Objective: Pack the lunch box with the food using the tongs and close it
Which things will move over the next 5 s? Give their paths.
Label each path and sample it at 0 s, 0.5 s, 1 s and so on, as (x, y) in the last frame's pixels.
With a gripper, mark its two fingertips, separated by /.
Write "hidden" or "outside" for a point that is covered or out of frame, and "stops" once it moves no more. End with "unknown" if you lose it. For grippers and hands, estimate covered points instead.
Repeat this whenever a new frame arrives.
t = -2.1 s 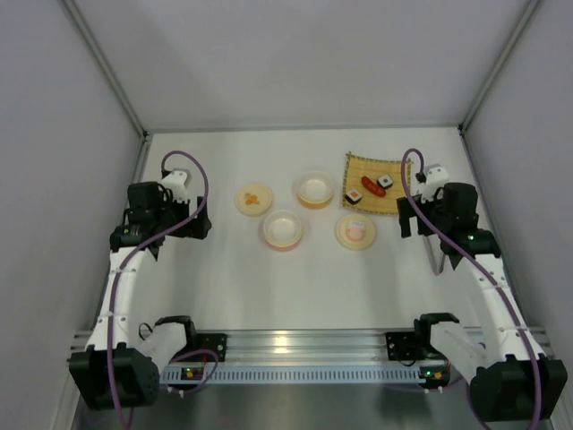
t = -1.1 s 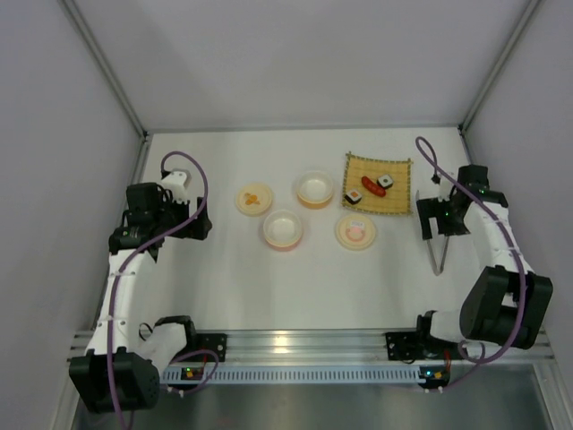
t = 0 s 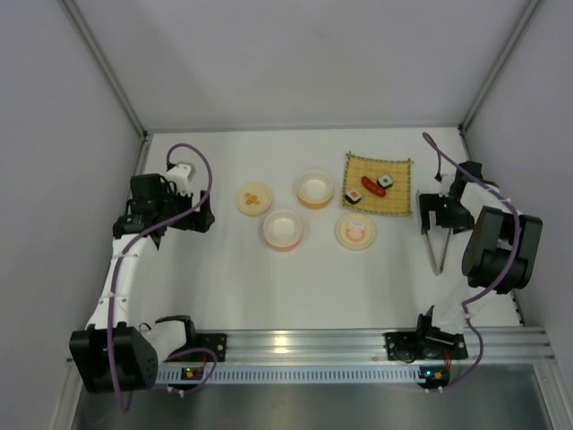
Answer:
metal tongs: (435, 230) (435, 230) (443, 223) (452, 204) (439, 194) (419, 196) (401, 199) stops
robot's right gripper: (423, 233)/(453, 233) (422, 235)/(448, 236) (433, 234)/(450, 235) (444, 207)/(462, 207) (433, 201)/(447, 201) (410, 202)/(422, 197) (394, 205)/(401, 200) (394, 205)/(401, 199) (396, 206)/(404, 199) stops

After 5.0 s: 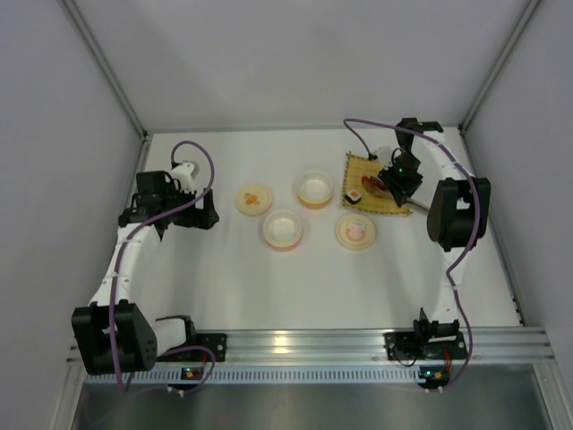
metal tongs: (399, 196) (396, 191) (382, 177) (363, 175) (349, 177) (346, 186) (346, 187) (346, 189) (347, 180) (346, 185) (346, 184)
red sausage: (374, 185) (370, 185) (355, 181) (332, 175) (319, 174) (316, 180) (316, 183) (316, 183) (319, 180) (318, 187) (317, 187)
robot's right gripper: (399, 206)/(405, 201) (396, 197)/(400, 194) (378, 182)/(382, 179) (359, 180)/(362, 176) (343, 181)/(347, 178) (343, 192)/(346, 188) (343, 194)/(347, 190) (343, 195)/(348, 191) (345, 185)/(349, 180) (344, 193)/(348, 188) (343, 191)/(346, 187)

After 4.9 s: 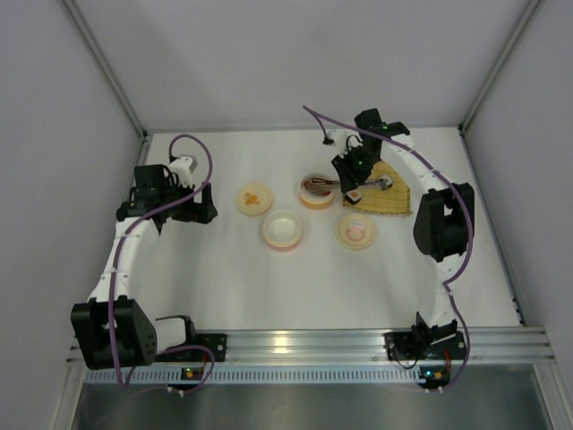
metal tongs: (346, 185) (347, 181) (350, 177) (396, 179) (393, 189) (390, 194) (388, 194) (387, 194) (365, 183) (334, 204) (326, 214)
sushi roll with orange centre: (354, 196) (354, 196) (354, 196) (354, 196) (354, 196) (354, 196) (354, 196) (353, 195) (324, 183) (295, 211) (290, 223)
robot's right gripper: (343, 191)/(347, 187) (343, 190)/(348, 184) (345, 185)/(351, 179) (390, 186)/(399, 179) (385, 198)/(397, 190) (384, 203)/(396, 195) (381, 203)/(391, 197) (383, 201)/(388, 197) (369, 182)/(375, 176) (329, 214)/(333, 206) (321, 220)/(325, 212)

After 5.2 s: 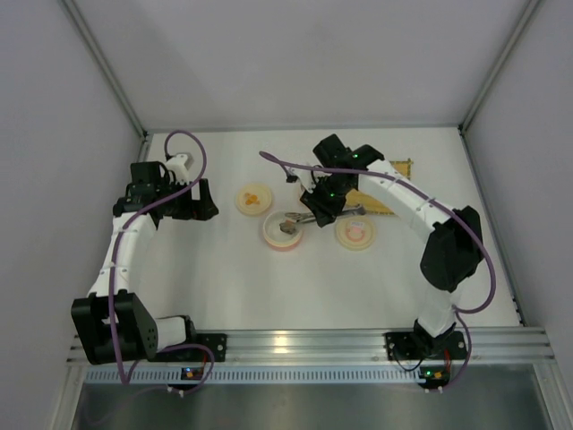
metal tongs: (323, 217) (322, 219) (323, 219) (368, 194) (404, 177) (407, 181) (406, 183) (405, 183) (385, 187) (329, 205) (310, 219)
sushi roll with green centre: hidden hidden hidden hidden (385, 182) (385, 182) (385, 182) (384, 181) (358, 183) (294, 204) (279, 223)
robot's right gripper: (320, 224)/(324, 217) (320, 228)/(324, 220) (320, 229)/(325, 218) (365, 185)/(374, 179) (401, 184)/(413, 179) (405, 188)/(419, 182) (401, 190)/(415, 183) (401, 190)/(412, 185) (391, 185)/(399, 180) (324, 214)/(330, 207) (308, 226)/(313, 219)

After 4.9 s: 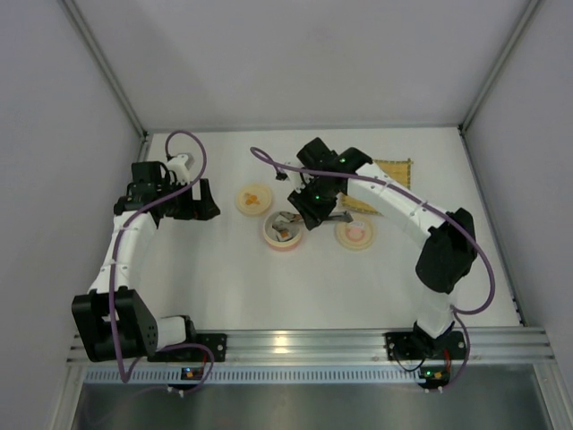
metal tongs: (312, 219) (307, 220) (305, 221) (332, 192) (426, 177) (443, 183) (438, 197) (434, 210) stops
robot's left gripper: (193, 209)/(219, 211) (193, 211)/(219, 213) (193, 211)/(219, 213) (192, 211)/(218, 213) (191, 211)/(217, 214) (191, 210)/(217, 212) (190, 211)/(216, 213) (188, 213)/(214, 215) (188, 214)/(214, 218) (199, 207)/(218, 208) (227, 196)/(244, 189)
robot's right gripper: (309, 227)/(314, 220) (304, 229)/(310, 222) (302, 230)/(311, 219) (326, 200)/(338, 190) (420, 182)/(434, 179) (435, 189)/(449, 188) (432, 202)/(452, 199) (423, 221)/(450, 216) (408, 182)/(433, 171) (365, 208)/(381, 197) (365, 210)/(381, 199)

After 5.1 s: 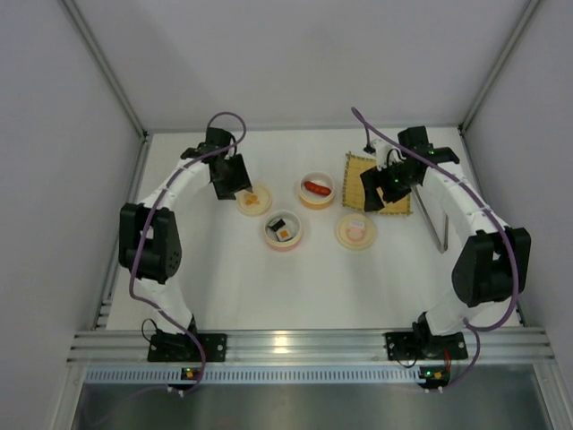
cream lid with orange tab: (254, 199) (256, 199) (259, 198) (269, 169) (288, 145) (323, 185) (317, 184) (317, 186) (317, 187) (315, 189) (312, 191)
robot's left gripper: (235, 197)/(250, 191) (247, 199)/(256, 195) (253, 198)/(258, 196) (252, 190)/(252, 190) (293, 132)/(294, 132) (321, 182)/(322, 183) (318, 176)/(319, 176) (317, 180)/(317, 180) (317, 178)/(321, 182) (319, 182)/(322, 185) (304, 188)/(305, 189)
robot's right gripper: (366, 209)/(383, 199) (373, 208)/(391, 200) (374, 208)/(391, 200) (374, 207)/(391, 199) (384, 205)/(404, 198) (389, 214)/(415, 211) (389, 215)/(414, 211) (388, 215)/(413, 212) stops

